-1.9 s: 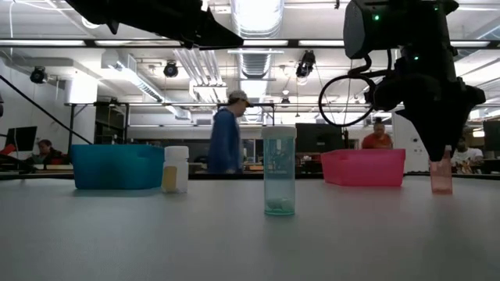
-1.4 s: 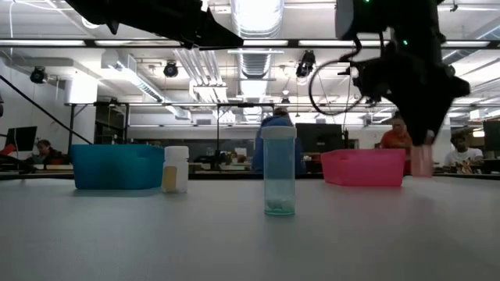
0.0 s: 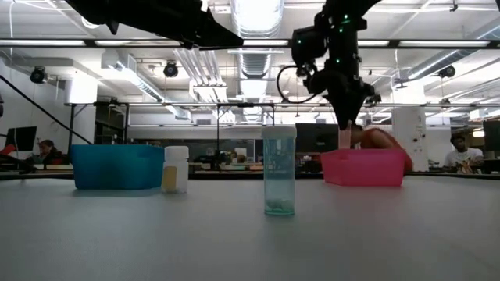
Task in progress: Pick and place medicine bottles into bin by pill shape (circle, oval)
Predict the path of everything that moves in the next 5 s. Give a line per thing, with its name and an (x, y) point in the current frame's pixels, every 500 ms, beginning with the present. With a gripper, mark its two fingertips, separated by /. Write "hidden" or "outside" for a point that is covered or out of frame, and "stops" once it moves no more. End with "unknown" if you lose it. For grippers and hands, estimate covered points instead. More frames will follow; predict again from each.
robot's left gripper: (236, 44)/(240, 42) (236, 44)/(240, 42) (236, 44)/(240, 42) (236, 44)/(240, 42) (236, 44)/(240, 42) (236, 44)/(240, 42) (236, 44)/(240, 42) (236, 44)/(240, 42) (236, 44)/(240, 42) (235, 46)/(240, 40) (231, 60)/(235, 45)
robot's right gripper: (345, 129)/(349, 129) (343, 149)/(347, 148) (340, 156)/(344, 155) (345, 160)/(348, 159) (339, 162)/(345, 160) (337, 146)/(344, 145) (322, 113)/(329, 115) (302, 93)/(307, 99) (301, 101)/(298, 107) (273, 83)/(269, 86) (270, 71)/(266, 71)

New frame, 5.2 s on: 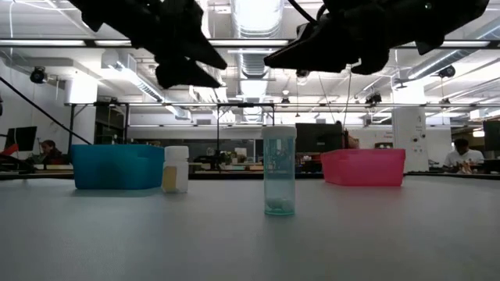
white pill bottle with yellow label: (176, 169) (176, 169) (176, 169) (176, 169) (176, 169) (176, 169) (183, 163) (180, 128) (150, 119) hidden hidden
robot's left gripper: (219, 81)/(225, 64) (197, 103)/(210, 87) (174, 120)/(193, 114) (182, 120)/(173, 121) (184, 137)/(175, 140) (183, 150)/(174, 155) (181, 152)/(176, 154) (194, 111)/(192, 110) (146, 98)/(143, 96) (141, 132)/(139, 133) (141, 153)/(139, 156)
robot's right gripper: (269, 65)/(265, 64) (284, 53)/(280, 53) (303, 57)/(298, 56) (308, 50)/(303, 50) (308, 54)/(303, 54) stops

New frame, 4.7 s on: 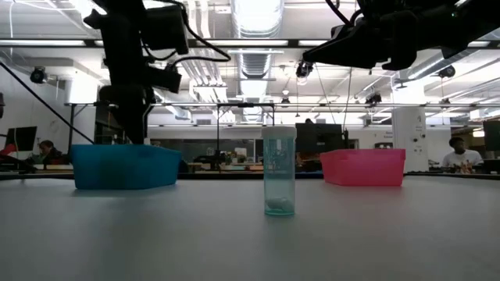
translucent teal pill bottle: (279, 171) (279, 171) (279, 171) (279, 171) (279, 171) (279, 171) (279, 171) (279, 171) (280, 168) (282, 162) (289, 118)
robot's left gripper: (141, 141)/(139, 143) (142, 153)/(140, 156) (143, 151)/(139, 154) (145, 134)/(142, 136) (196, 79)/(197, 75) (218, 34)/(217, 23) (216, 30)/(214, 19) (216, 28)/(214, 16) (216, 27)/(214, 16) (216, 27)/(214, 16) (221, 19)/(219, 9)
robot's right gripper: (308, 58)/(303, 57) (308, 58)/(303, 58) (308, 58)/(303, 58) (309, 59)/(304, 60) (319, 49)/(311, 55) (314, 50)/(302, 59) (293, 91)/(276, 100) (289, 147)/(263, 146) (281, 146)/(265, 146) (280, 144)/(268, 144) (282, 95)/(277, 98)

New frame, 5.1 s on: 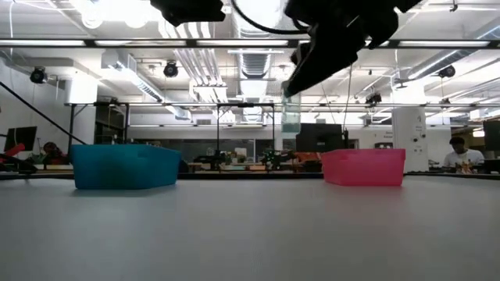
translucent teal pill bottle: (291, 107) (328, 118) hidden hidden hidden hidden hidden hidden hidden hidden hidden
robot's left gripper: (222, 17)/(220, 8) (226, 11)/(224, 3) (226, 9)/(226, 5) (226, 10)/(227, 7) (227, 7)/(228, 5) (227, 8)/(228, 5) (225, 7)/(225, 4) (173, 14)/(170, 11) (138, 34)/(135, 32) (128, 47)/(127, 45) (130, 68)/(130, 67)
robot's right gripper: (288, 93)/(284, 96) (319, 101)/(321, 104) (350, 124)/(355, 125) (355, 149)/(361, 149) (354, 160)/(360, 160) (353, 157)/(361, 157) (349, 133)/(357, 135) (355, 74)/(356, 75) (372, 71)/(370, 71) (389, 60)/(385, 60) (394, 62)/(387, 67)

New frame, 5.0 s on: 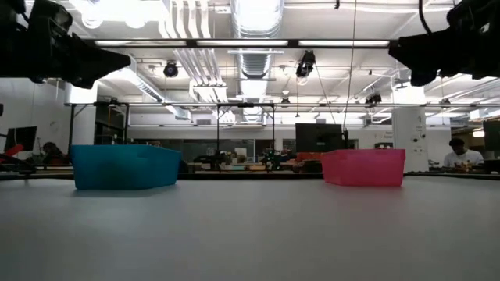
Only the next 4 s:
robot's left gripper: (130, 68)/(130, 67) (131, 69)/(130, 68) (131, 71)/(130, 70) (131, 73)/(131, 72) (132, 78)/(132, 77) (133, 82)/(132, 82) stops
robot's right gripper: (394, 62)/(387, 67) (394, 61)/(387, 70) (403, 80)/(394, 83) stops

